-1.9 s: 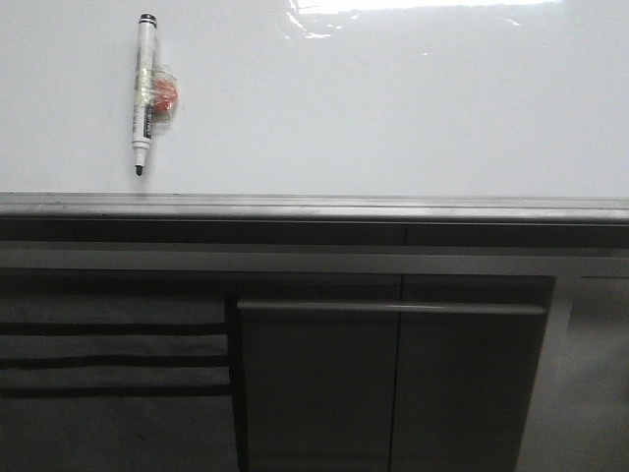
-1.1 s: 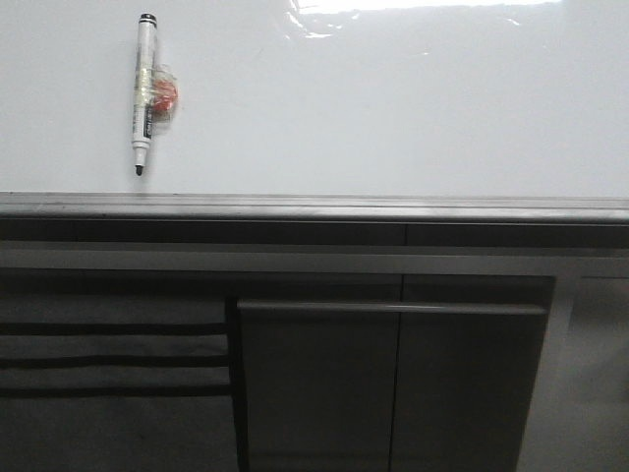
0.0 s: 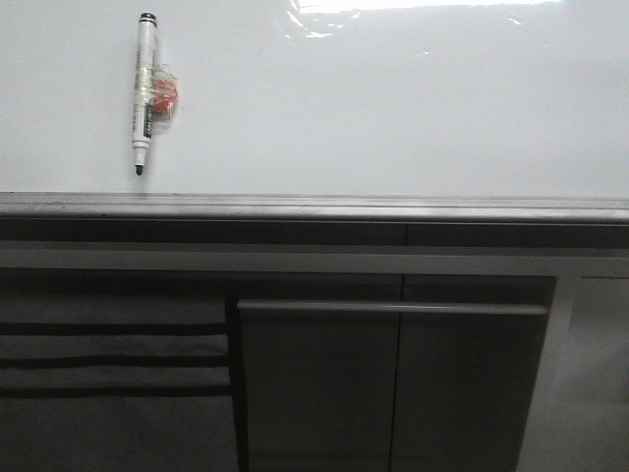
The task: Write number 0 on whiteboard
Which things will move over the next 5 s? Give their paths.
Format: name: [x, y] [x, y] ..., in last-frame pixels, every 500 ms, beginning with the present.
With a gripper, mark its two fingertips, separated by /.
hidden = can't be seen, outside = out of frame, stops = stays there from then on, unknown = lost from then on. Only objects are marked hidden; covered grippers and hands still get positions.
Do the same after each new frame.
white marker with taped red magnet: [146, 94] [146, 94] [146, 94] [145, 94] [137, 91] [125, 78] [139, 59] [167, 49] [163, 45] [168, 44] [255, 24]
robot's left gripper: outside outside [89, 117]/[131, 115] [142, 124]/[172, 124] [132, 129]/[143, 129] [88, 80]/[96, 85] [75, 189]/[70, 202] [120, 101]/[112, 110] [116, 103]/[108, 113] [122, 99]/[115, 108] outside

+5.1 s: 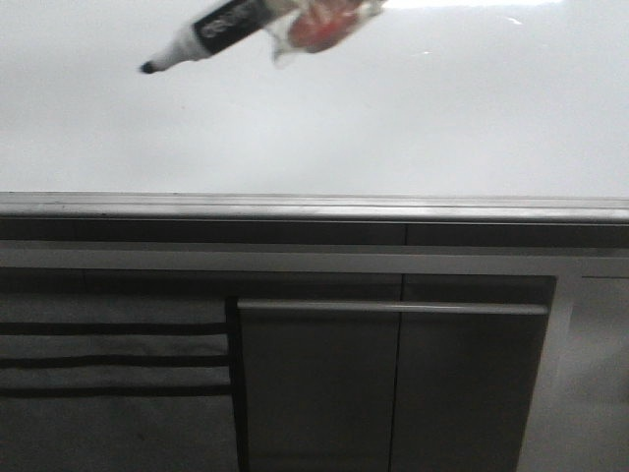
white marker with taped red magnet: [275, 20] [476, 65] [419, 55] [402, 72] [386, 88] [311, 58] [249, 38] [227, 33] [157, 23] [101, 43] [97, 75]
robot's left gripper: outside outside outside outside outside outside [197, 71]/[199, 97] [207, 91]/[210, 104] [185, 66]/[190, 71] [75, 93]/[86, 95] [87, 113]/[105, 114]
robot's right gripper: outside [514, 22]/[525, 30] [441, 19]/[452, 26] [436, 108]/[445, 113] [401, 52]/[410, 57] outside outside outside outside outside outside

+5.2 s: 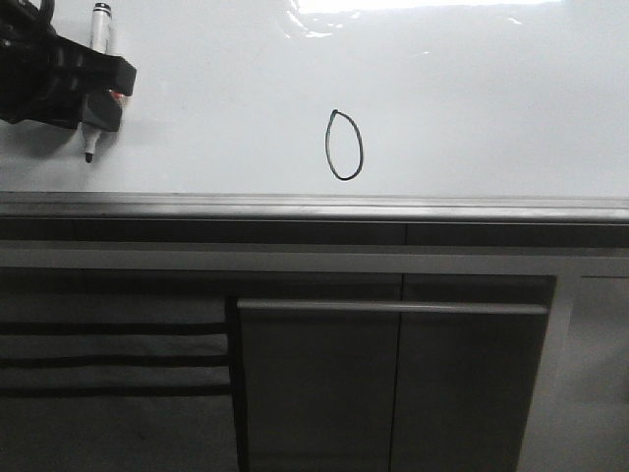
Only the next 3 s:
robot's left gripper: [81, 114]/[113, 114] [35, 44]/[68, 45] outside outside outside stops

